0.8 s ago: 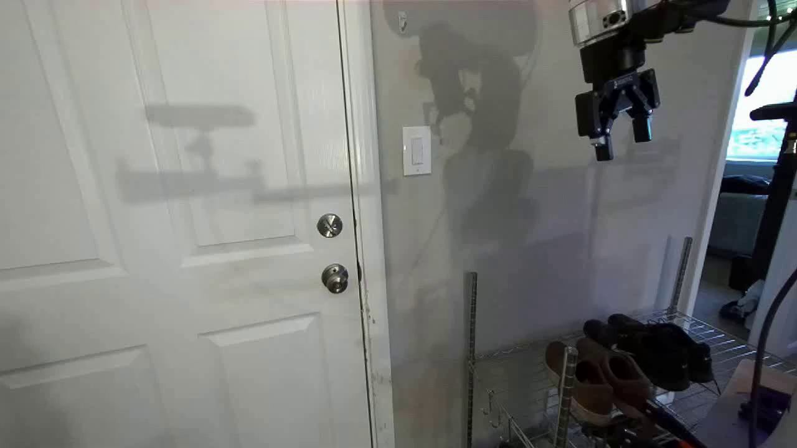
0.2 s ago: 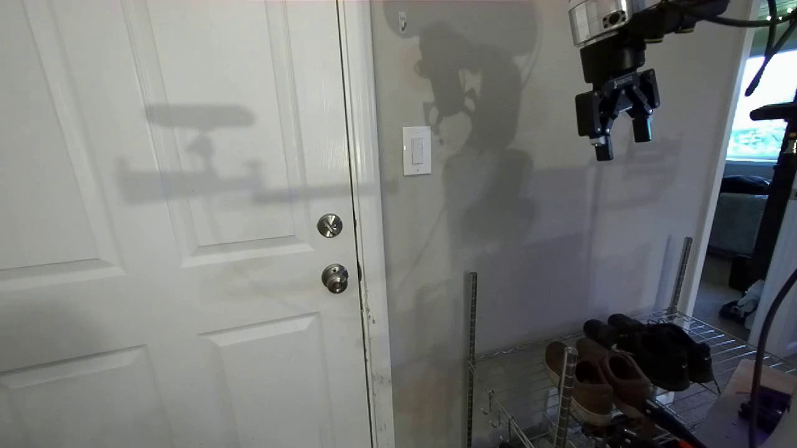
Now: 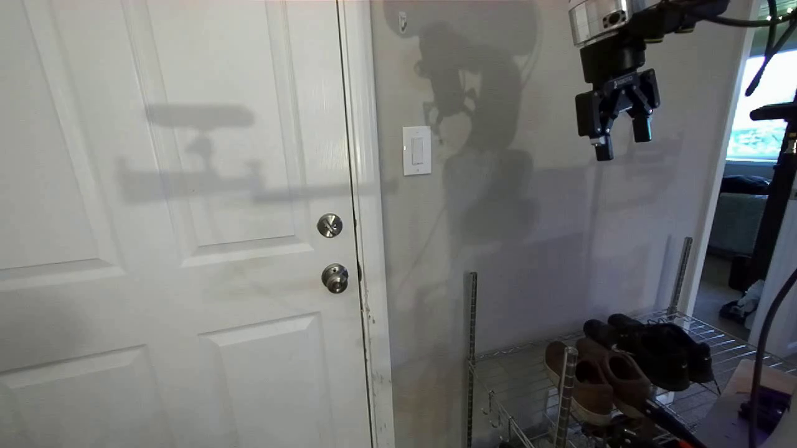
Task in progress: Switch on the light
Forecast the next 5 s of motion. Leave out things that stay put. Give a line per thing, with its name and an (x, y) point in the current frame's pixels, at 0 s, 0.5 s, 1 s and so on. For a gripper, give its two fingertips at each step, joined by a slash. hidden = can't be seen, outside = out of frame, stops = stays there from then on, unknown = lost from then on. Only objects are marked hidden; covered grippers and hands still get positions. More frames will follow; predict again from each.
gripper: (643, 142)/(607, 159) (628, 144)/(596, 159) (589, 153)/(574, 158) (514, 176)/(514, 176) (487, 179)/(486, 179) (473, 177)/(471, 177) (457, 171)/(455, 172) (445, 156)/(444, 156) (432, 150)/(431, 150) (426, 140)/(424, 141) (425, 145)/(423, 145)

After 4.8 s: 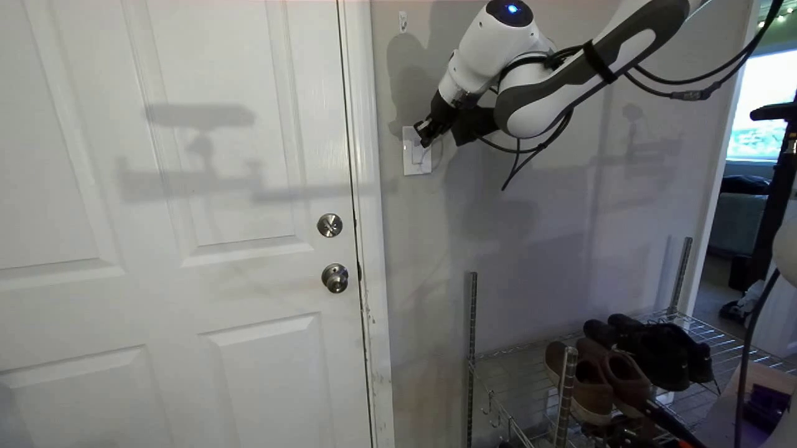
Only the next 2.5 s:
gripper: (426, 144)/(425, 144) (423, 145)/(422, 146) (422, 145)/(420, 146) (422, 147)/(421, 147) (429, 172)/(427, 173) (447, 178)/(446, 178)

